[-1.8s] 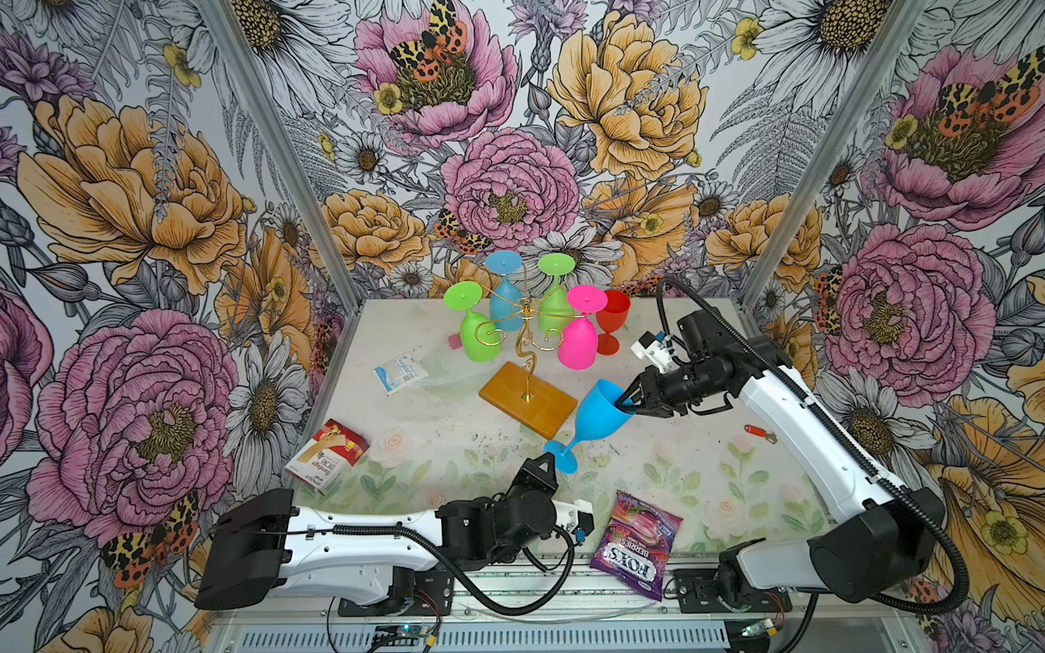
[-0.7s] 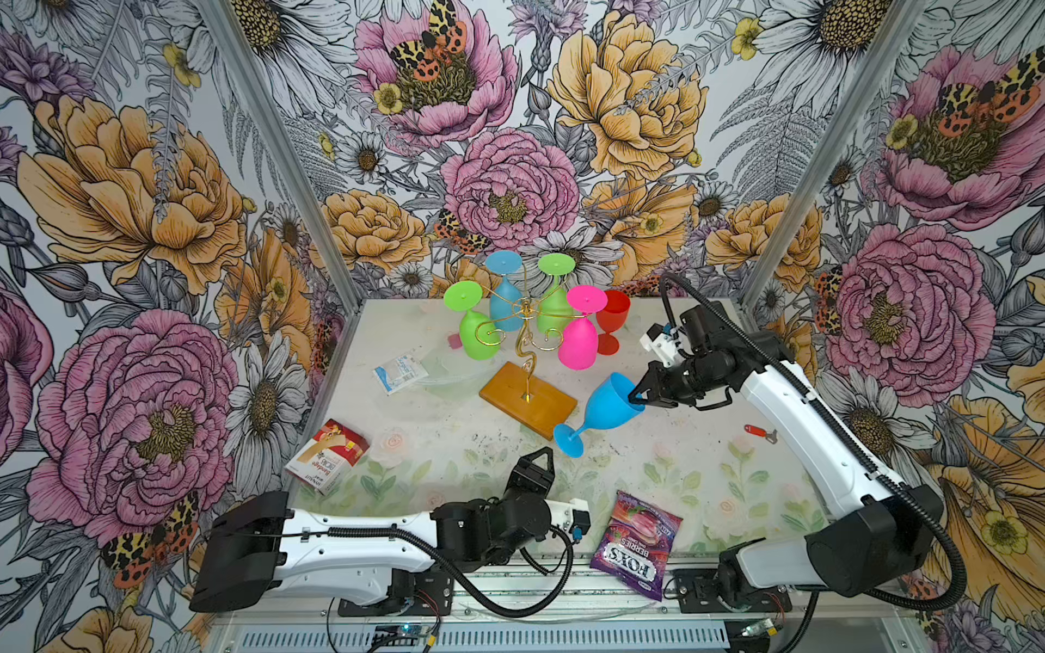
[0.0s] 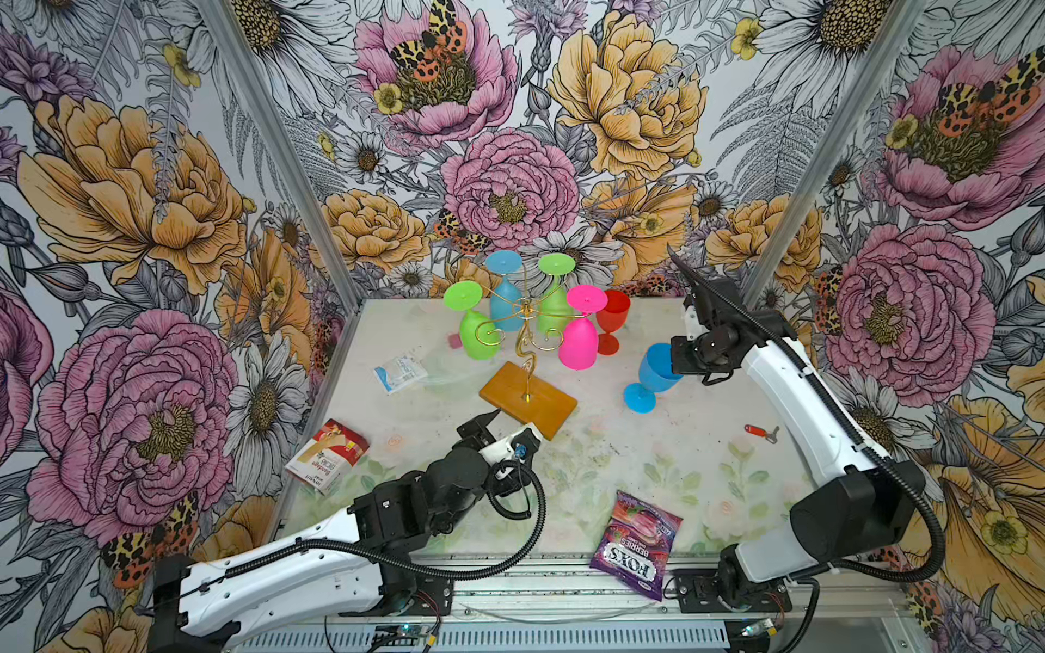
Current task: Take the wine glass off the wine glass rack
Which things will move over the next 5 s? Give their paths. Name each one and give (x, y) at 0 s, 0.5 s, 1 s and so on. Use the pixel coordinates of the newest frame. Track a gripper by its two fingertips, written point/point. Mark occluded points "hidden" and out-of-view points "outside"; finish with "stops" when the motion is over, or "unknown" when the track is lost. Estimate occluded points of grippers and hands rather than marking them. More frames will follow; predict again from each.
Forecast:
blue plastic wine glass: (655, 374) (665, 340) (658, 315) (654, 315) stops
left gripper: (500, 410)/(519, 441) (488, 418)/(509, 433) (482, 413)/(490, 415) (480, 409)/(486, 411) (480, 408)/(485, 410) (480, 408)/(485, 410) (481, 408)/(486, 410) (481, 406)/(485, 407) (476, 400)/(481, 403) stops
right gripper: (671, 361)/(676, 369) (671, 323)/(679, 331) (665, 302)/(673, 310) (663, 302)/(671, 309) (660, 305)/(669, 311) (660, 305)/(668, 312) (660, 301)/(670, 309) (660, 296)/(672, 306) (643, 284)/(651, 294) (621, 281)/(628, 289) (609, 283)/(615, 294)

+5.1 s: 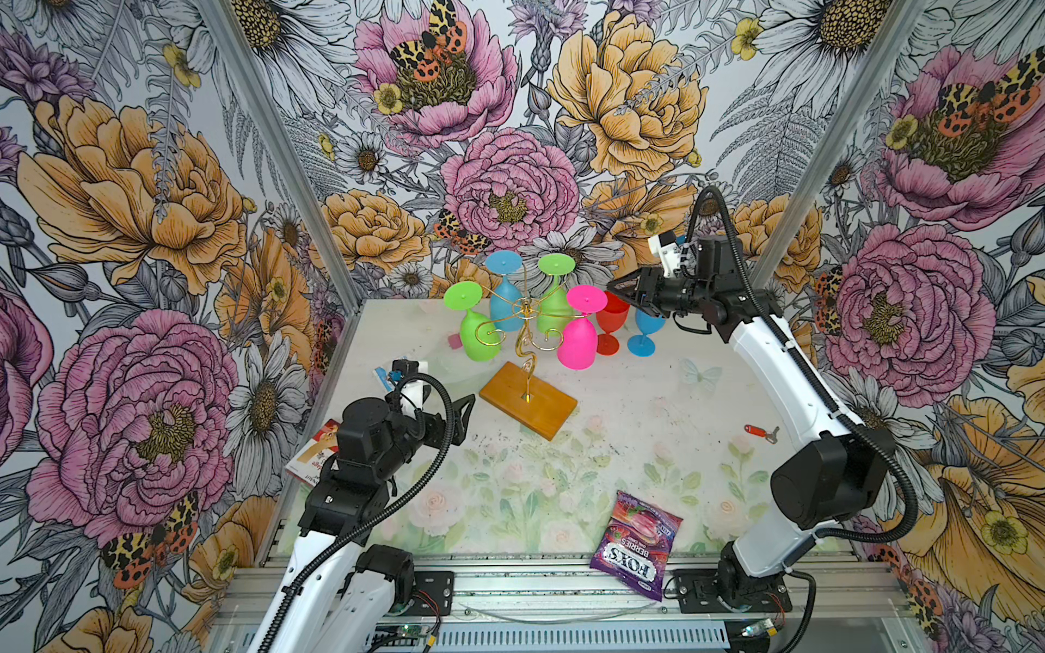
pink plastic wine glass: (580, 330) (578, 328) (581, 324) (587, 320) (584, 323) (576, 324) (570, 314) (573, 305) (591, 307) (615, 308) (628, 329)
left gripper: (472, 395)/(477, 398) (472, 395)/(477, 398) (472, 395)/(477, 398) (472, 395)/(477, 398) (472, 395)/(477, 398) (472, 395)/(477, 398) (470, 394)/(475, 397) (470, 395)/(475, 398) (471, 395)/(476, 398) (482, 389)/(487, 393) (516, 377)/(519, 382)
right gripper: (606, 284)/(612, 295) (597, 291)/(602, 298) (598, 291)/(601, 297) (598, 291)/(600, 296) (595, 296)/(597, 301) (587, 298)/(589, 303) (581, 288)/(583, 293) (584, 281)/(586, 286) (603, 281)/(604, 286) (628, 286)/(630, 291) (641, 316)/(643, 321)

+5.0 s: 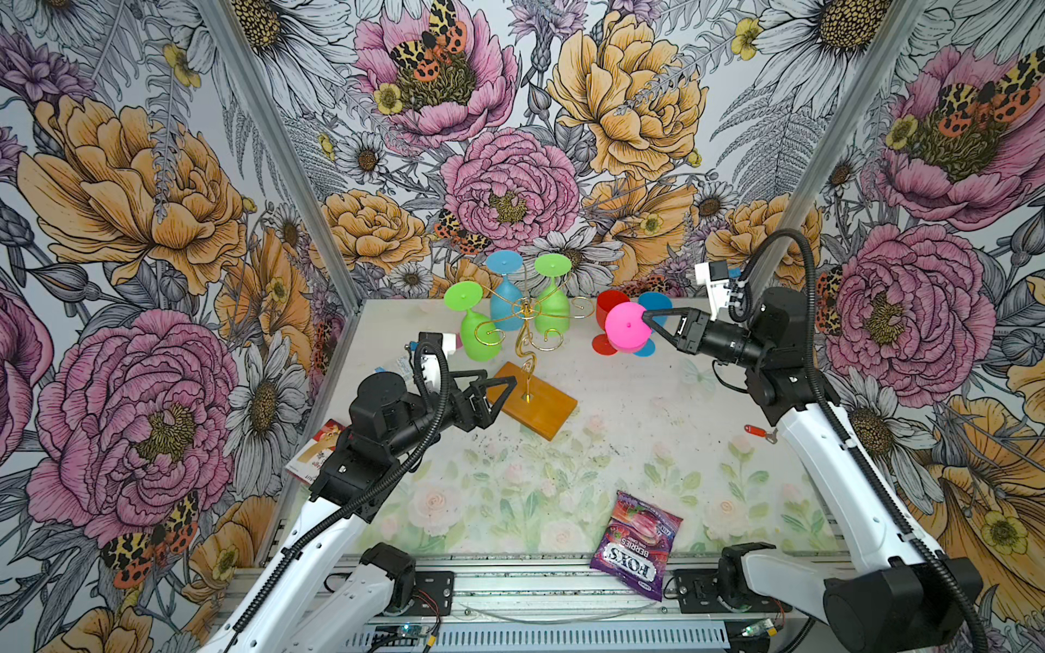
pink plastic wine glass: (629, 326) (617, 359) (616, 369) (614, 371) (614, 371) (614, 374) (609, 390) (598, 410) (598, 421) (585, 429) (581, 413)
left gripper: (513, 377)/(516, 382) (563, 369)/(567, 375) (591, 366)/(593, 372) (604, 366)/(604, 371) (606, 372)/(606, 376) (606, 376)/(606, 380) (604, 397)/(604, 401) (597, 431)/(597, 436) (586, 464)/(586, 469) (570, 473)/(572, 478) (560, 457)/(563, 462)
right gripper: (642, 313)/(643, 318) (630, 348)/(632, 353) (629, 359)/(629, 364) (627, 361)/(629, 366) (627, 359)/(629, 366) (627, 358)/(627, 366) (652, 340)/(653, 347) (657, 353)/(659, 362) (645, 374)/(645, 382) (635, 367)/(635, 375) (616, 374)/(616, 382)

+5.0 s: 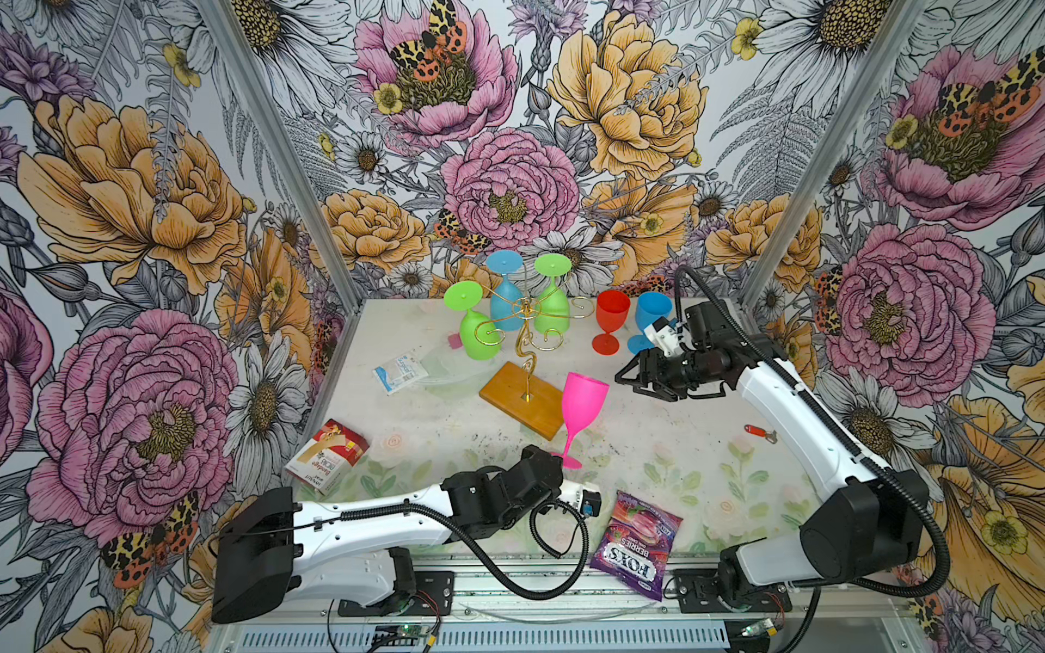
pink plastic wine glass: (581, 413) (581, 410) (580, 408) (580, 407) (595, 395) (635, 368) (676, 347) (694, 327) (692, 320) stops
left gripper: (560, 457)/(563, 462) (552, 449)/(557, 454) (549, 446)/(554, 451) (551, 445)/(557, 451) (553, 441)/(558, 448) (541, 438)/(548, 447) (523, 439)/(533, 454) (509, 433)/(523, 447) (501, 427)/(517, 437) stops
right gripper: (616, 374)/(616, 382) (607, 380)/(611, 389) (603, 385)/(607, 393) (606, 389)/(611, 395) (622, 378)/(627, 385) (657, 354)/(662, 362) (686, 334)/(693, 341) (701, 315)/(709, 321) (701, 306)/(709, 312) stops

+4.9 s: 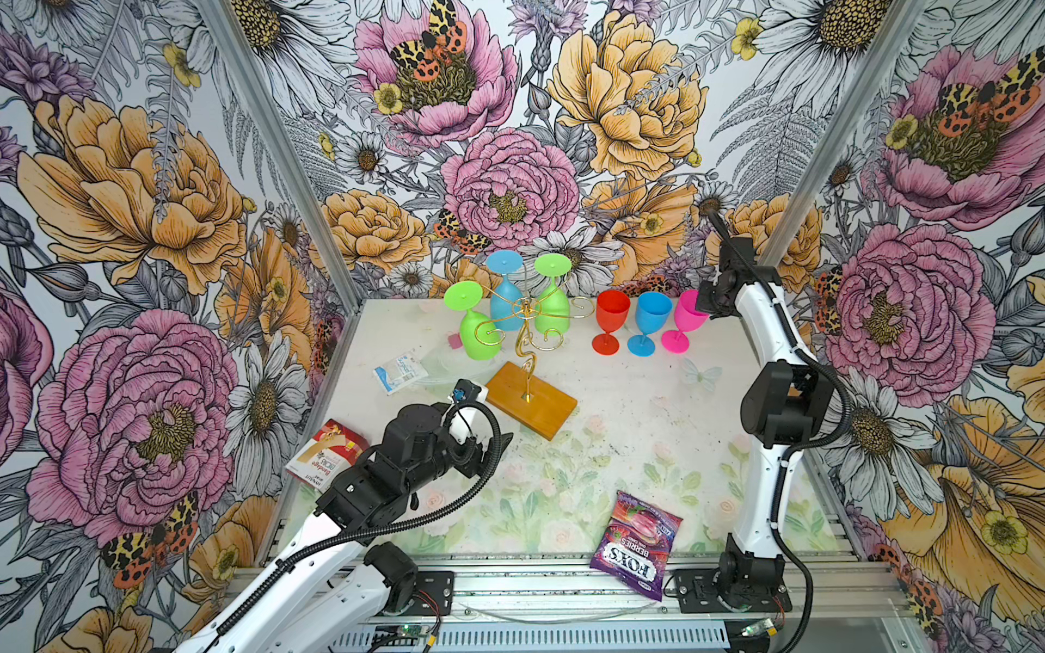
left gripper: (498, 426)/(513, 434) (498, 426)/(513, 434) (498, 426)/(513, 434) (492, 418)/(500, 422) (469, 390)/(474, 395) (446, 346)/(449, 352) (441, 306)/(444, 313) (447, 288)/(446, 301) (452, 290)/(451, 298) stops
right gripper: (696, 304)/(704, 310) (694, 305)/(702, 312) (692, 304)/(705, 313) (700, 290)/(712, 300) (668, 300)/(675, 309) (663, 317)/(668, 327) (658, 329)/(663, 337) stops

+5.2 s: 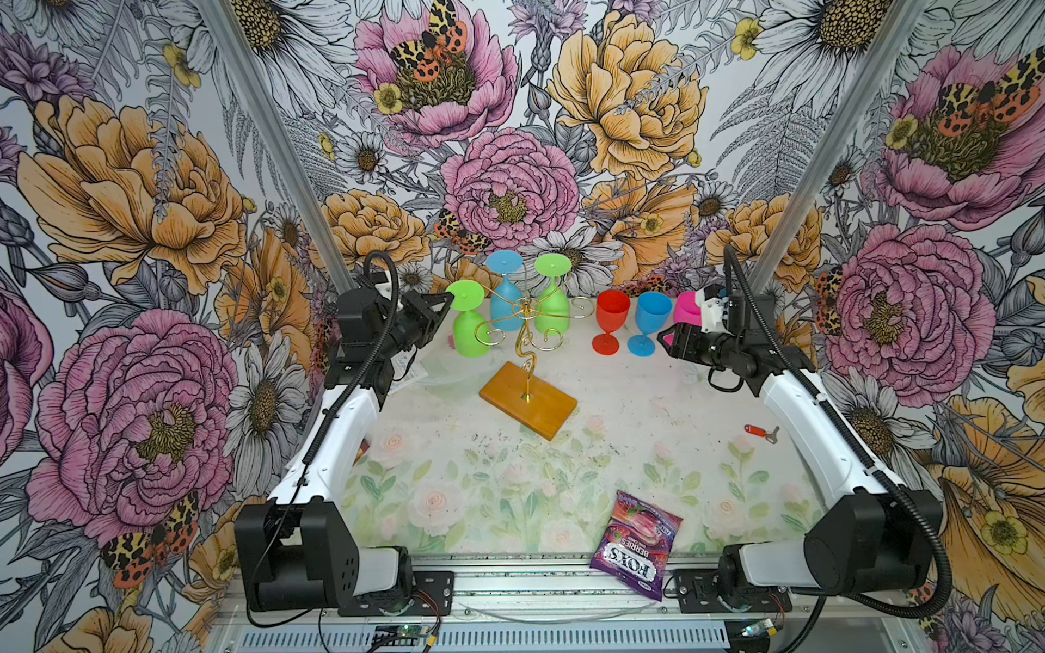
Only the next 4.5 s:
green plastic wine glass: (469, 320) (464, 316) (467, 315) (468, 310) (476, 307) (482, 310) (478, 318) (438, 341) (438, 367) (517, 433)
left gripper: (454, 294)/(454, 297) (454, 292)/(454, 295) (454, 289)/(454, 294) (454, 283)/(454, 287) (461, 280)/(461, 284) (468, 283)/(468, 288) (465, 294)/(465, 299) (429, 320)/(429, 325) (438, 354)/(438, 359) (520, 428)/(519, 433)

